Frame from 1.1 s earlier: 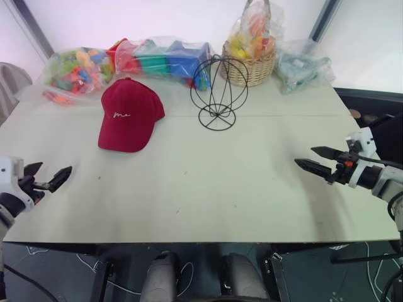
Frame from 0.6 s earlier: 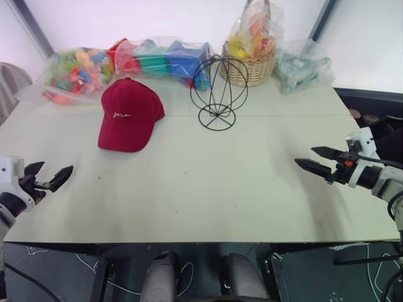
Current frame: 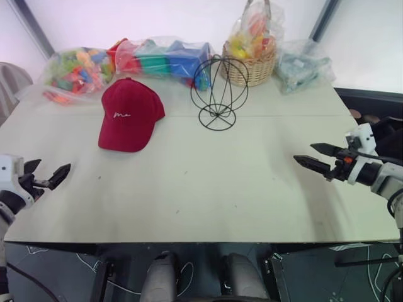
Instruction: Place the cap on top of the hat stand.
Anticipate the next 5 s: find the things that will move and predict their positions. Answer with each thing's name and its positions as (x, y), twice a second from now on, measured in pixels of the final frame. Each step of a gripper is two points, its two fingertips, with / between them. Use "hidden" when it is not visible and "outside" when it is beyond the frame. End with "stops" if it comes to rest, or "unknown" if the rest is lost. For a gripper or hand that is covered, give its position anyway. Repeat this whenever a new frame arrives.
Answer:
red baseball cap: (129, 115) (129, 115) (133, 114) (137, 113) (140, 112) (146, 101) (173, 51) (211, 28) (239, 53) (240, 67) (237, 77)
left gripper: (42, 159)/(71, 164) (64, 133)/(83, 159) (98, 134)/(108, 156) (127, 131)/(130, 150) (136, 131)/(135, 148) (141, 122)/(141, 125) (168, 80)/(168, 83) (206, 61)/(206, 65) (233, 85)/(233, 88) (238, 100)/(237, 103) (237, 108)/(237, 111)
right gripper: (309, 145)/(293, 156) (269, 125)/(260, 142) (268, 132)/(259, 149) (273, 137)/(261, 153) (274, 136)/(262, 152) (275, 134)/(262, 150) (292, 124)/(278, 139) (319, 112)/(302, 126) (337, 111)/(318, 123) (338, 115)/(319, 127) (335, 117)/(316, 129)

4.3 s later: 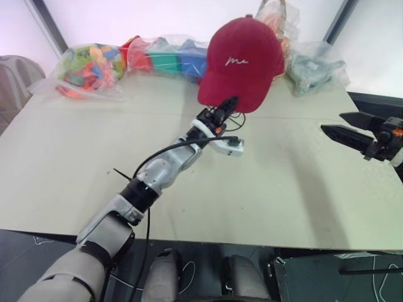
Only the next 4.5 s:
red baseball cap: (242, 64) (238, 73) (235, 82) (233, 90) (235, 92) (235, 93) (230, 94) (229, 96) (225, 96) (221, 96)
left gripper: (238, 96)/(237, 99) (238, 104)/(237, 107) (237, 113)/(236, 115) (237, 118)/(236, 120) (236, 121)/(235, 123) (236, 122)/(235, 125) (230, 124)/(230, 127) (227, 132)/(222, 140) (185, 130)/(192, 140) (143, 127)/(163, 140)
right gripper: (339, 115)/(320, 126) (336, 116)/(317, 128) (333, 117)/(315, 129) (331, 118)/(313, 129) (331, 118)/(312, 128) (329, 118)/(310, 128) (327, 116)/(308, 126) (327, 116)/(307, 126) (328, 122)/(309, 131) (329, 128)/(311, 137)

